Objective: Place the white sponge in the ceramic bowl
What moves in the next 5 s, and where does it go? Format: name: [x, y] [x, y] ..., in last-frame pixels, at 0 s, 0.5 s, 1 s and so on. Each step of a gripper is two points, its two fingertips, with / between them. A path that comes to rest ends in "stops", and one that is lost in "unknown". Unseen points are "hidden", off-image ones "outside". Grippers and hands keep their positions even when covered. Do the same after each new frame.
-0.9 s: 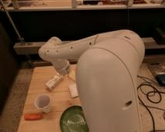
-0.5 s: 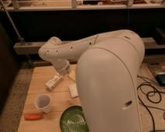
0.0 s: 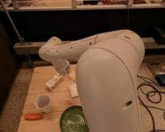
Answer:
robot's right gripper: [76, 81]/[61, 75] [76, 81]/[61, 75] [76, 84]/[61, 79] [75, 84]/[60, 79] [75, 84]/[60, 79] [76, 84]/[60, 79] [75, 86]/[60, 82] [76, 87]/[62, 82] [79, 87]/[65, 81] [82, 87]/[68, 81] [82, 88]/[69, 82]

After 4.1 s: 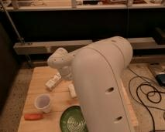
robot's right gripper: [79, 87]/[65, 81] [82, 87]/[68, 81] [82, 88]/[69, 82] [83, 89]/[70, 83] [84, 87]/[69, 82] [86, 82]/[70, 83] [83, 83]/[66, 85] [82, 83]/[65, 86] [80, 83]/[64, 87] [80, 84]/[64, 88] [79, 84]/[63, 89]

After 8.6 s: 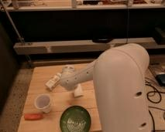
white sponge: [78, 90] [78, 90] [78, 90] [78, 90] [78, 90] [78, 90] [78, 90] [78, 91] [76, 92] [76, 93] [75, 94]
robot's right gripper: [73, 88]/[69, 89] [72, 89]/[70, 89] [74, 89]/[69, 91] [80, 87]/[66, 92] [82, 83]/[66, 88] [83, 82]/[68, 86] [82, 84]/[67, 89] [79, 86]/[68, 89] [76, 87]/[71, 89] [77, 87]/[71, 89] [76, 88]/[70, 90]

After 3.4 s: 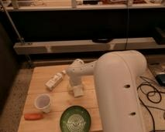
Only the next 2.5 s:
white sponge: [78, 90] [76, 92] [76, 93] [76, 94] [75, 95] [74, 97]
robot's right gripper: [80, 85]/[68, 89] [77, 87]/[71, 89] [77, 87]/[71, 89] [76, 87]/[70, 90] [75, 89]/[69, 92] [75, 94]/[69, 96]

